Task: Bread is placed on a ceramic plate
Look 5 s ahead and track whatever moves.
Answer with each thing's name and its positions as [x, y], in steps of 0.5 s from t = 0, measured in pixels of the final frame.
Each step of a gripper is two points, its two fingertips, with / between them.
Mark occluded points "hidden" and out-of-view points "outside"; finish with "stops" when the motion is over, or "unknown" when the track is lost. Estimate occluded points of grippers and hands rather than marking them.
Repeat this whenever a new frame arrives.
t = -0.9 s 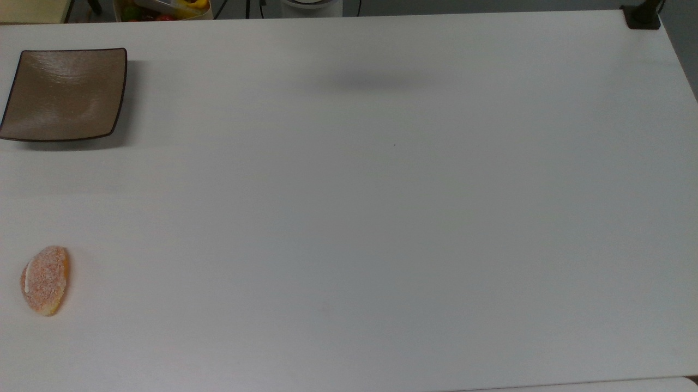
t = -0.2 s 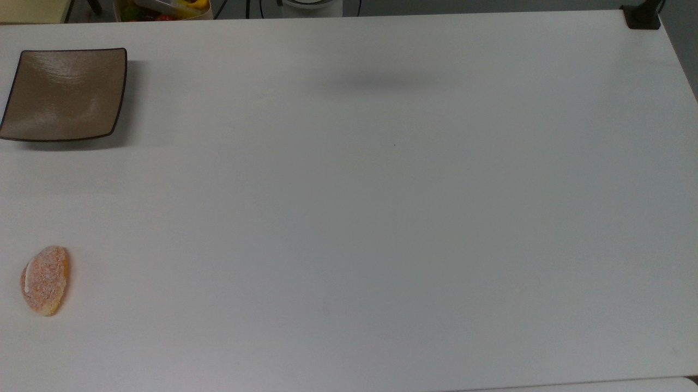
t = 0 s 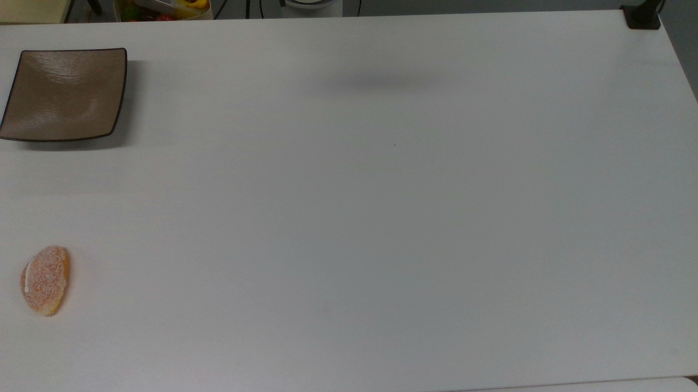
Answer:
gripper: [284, 22]/[346, 14] [284, 18]/[345, 11] [242, 19]/[306, 13] [157, 78]/[222, 81] [87, 142]/[151, 149] [50, 183]/[112, 192] [34, 219]/[93, 230] [21, 240]/[77, 254] [16, 248]/[69, 263] [22, 255]/[71, 269] [37, 265]/[55, 270]

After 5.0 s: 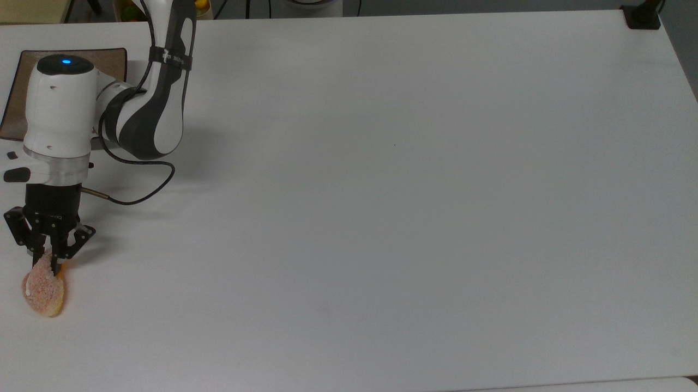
sugared bread roll: [45, 283] [42, 283] [12, 261] [17, 184] [23, 97] [37, 71] [49, 86] [59, 107] stops
gripper: [38, 265]/[54, 270] [40, 266]/[48, 268] [8, 249]/[18, 252] [7, 184]/[18, 187] [17, 83]/[27, 86] [25, 55]/[34, 57] [40, 68]/[48, 69] [54, 93]/[61, 94] [52, 93]/[66, 97] [45, 85]/[77, 93] [35, 70]/[83, 82]

